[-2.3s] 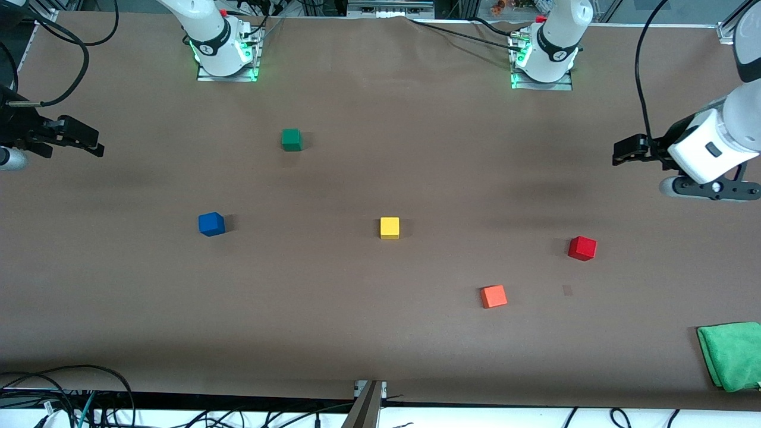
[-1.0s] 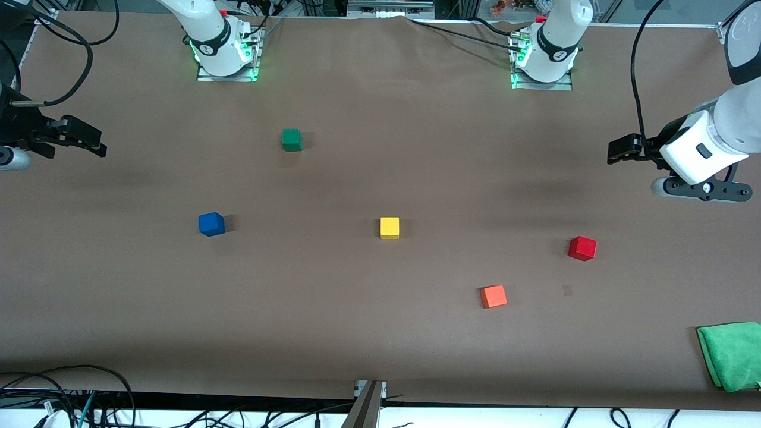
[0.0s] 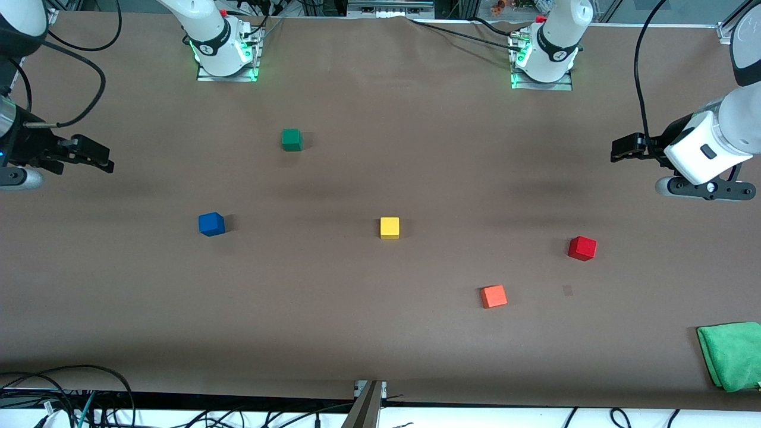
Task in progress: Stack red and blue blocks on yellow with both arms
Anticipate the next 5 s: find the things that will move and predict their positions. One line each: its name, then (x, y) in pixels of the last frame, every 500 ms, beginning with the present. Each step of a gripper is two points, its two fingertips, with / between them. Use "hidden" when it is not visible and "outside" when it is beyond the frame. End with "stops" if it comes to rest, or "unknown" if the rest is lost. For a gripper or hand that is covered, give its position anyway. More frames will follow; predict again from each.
robot's left gripper: (613, 157)/(659, 161) (613, 156)/(658, 160) (613, 153)/(658, 157) (606, 160)/(650, 164) (598, 185)/(639, 193) (593, 201)/(633, 210) (579, 225)/(614, 233) (587, 240)/(620, 248) (566, 246)/(600, 253) stops
robot's right gripper: (64, 170)/(110, 169) (72, 176)/(117, 174) (66, 172)/(112, 167) (61, 173)/(108, 164) (80, 182)/(123, 171) (108, 204)/(147, 196) (150, 220)/(186, 213) (179, 224)/(211, 216) (186, 223)/(217, 214) (192, 229)/(222, 221) (195, 229)/(219, 224)

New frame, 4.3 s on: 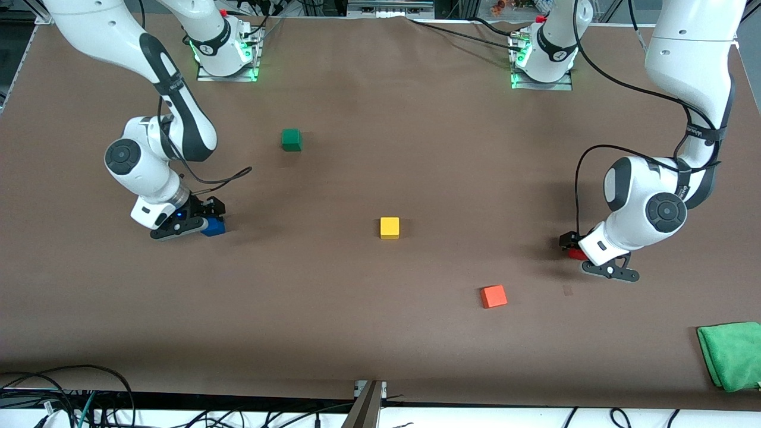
blue block: (212, 224) (208, 224) (205, 225) (201, 226) (163, 215) (146, 211) stops
red block: (580, 248) (581, 248) (581, 248) (581, 248) (582, 248) (562, 248) (531, 245) (496, 239) (461, 238) (427, 239) (399, 238)
robot's left gripper: (564, 248)/(597, 255) (569, 250)/(601, 256) (567, 252)/(600, 259) (571, 254)/(596, 259) (574, 255)/(593, 259) (554, 258)/(573, 260) (534, 253)/(554, 253) (499, 250)/(519, 246) (449, 236)/(468, 228) (412, 239)/(429, 228) (402, 250)/(416, 236)
robot's right gripper: (189, 228)/(220, 219) (193, 229)/(221, 223) (199, 229)/(217, 225) (193, 230)/(211, 227) (154, 220)/(175, 217) (132, 213)/(155, 210) stops

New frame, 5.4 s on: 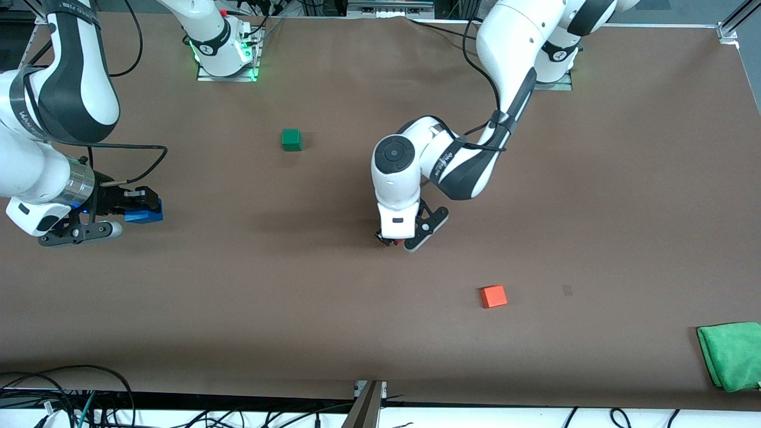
blue block: (144, 210) (144, 210) (144, 210) (144, 210) (144, 210) (144, 210) (144, 210) (144, 210) (144, 210) (144, 210) (188, 215)
robot's left gripper: (392, 240)/(407, 227) (393, 231)/(407, 218) (389, 231)/(404, 219) (391, 233)/(405, 220) (389, 231)/(402, 218) (388, 235)/(402, 222) (388, 236)/(402, 223) (387, 236)/(401, 223) (382, 239)/(405, 217) (384, 232)/(409, 208) (398, 216)/(427, 191)

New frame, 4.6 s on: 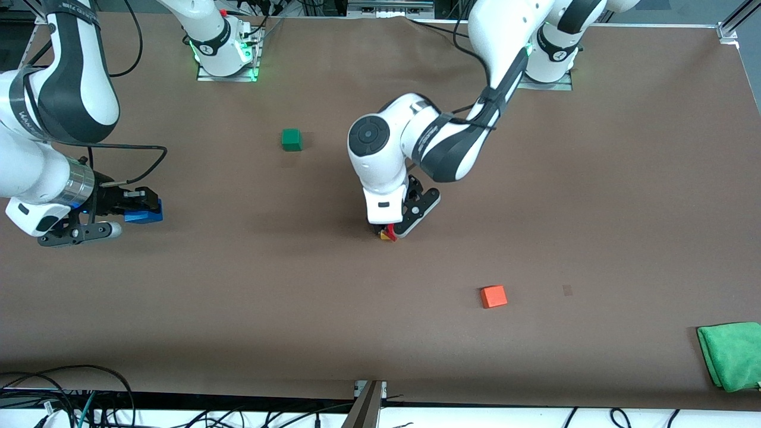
blue block: (144, 210) (198, 216) (252, 222) (309, 224) (371, 215) (388, 214) (391, 219) stops
robot's left gripper: (385, 228)/(410, 204) (403, 213)/(433, 189) (430, 189)/(466, 168) (498, 167)/(542, 150) (587, 169)/(635, 161) (639, 172)/(686, 169) (640, 195)/(684, 198) (608, 214)/(649, 218) (605, 217)/(647, 221) (604, 206)/(649, 209) (600, 201)/(647, 202)
robot's right gripper: (134, 213)/(157, 209) (144, 214)/(167, 212) (224, 219)/(247, 222) (298, 226)/(320, 231) (361, 216)/(381, 222) (376, 213)/(396, 217) (380, 218)/(399, 223) (381, 222)/(400, 226) (382, 222)/(401, 226) (379, 220)/(405, 226) (369, 220)/(402, 230)

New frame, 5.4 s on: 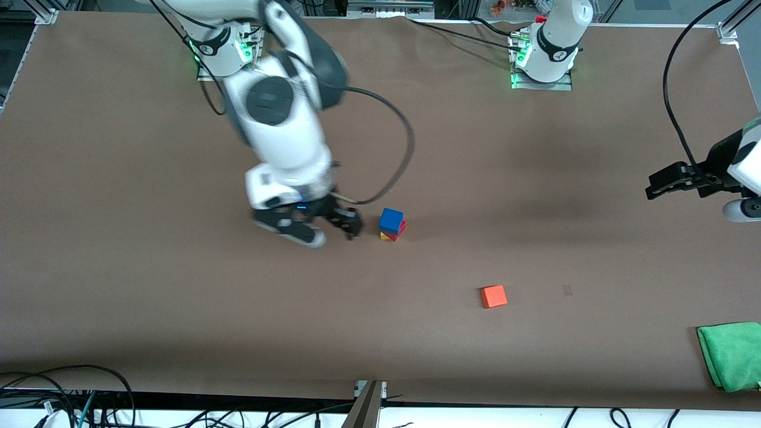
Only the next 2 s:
robot's left gripper: (648, 194)/(696, 192) (634, 160)/(684, 161) (641, 120)/(694, 122) (626, 143)/(675, 144) (630, 149)/(679, 150)
robot's right gripper: (311, 221)/(347, 236) (208, 193)/(248, 209) (102, 153)/(145, 163) (73, 133)/(117, 140) (73, 135)/(118, 141)

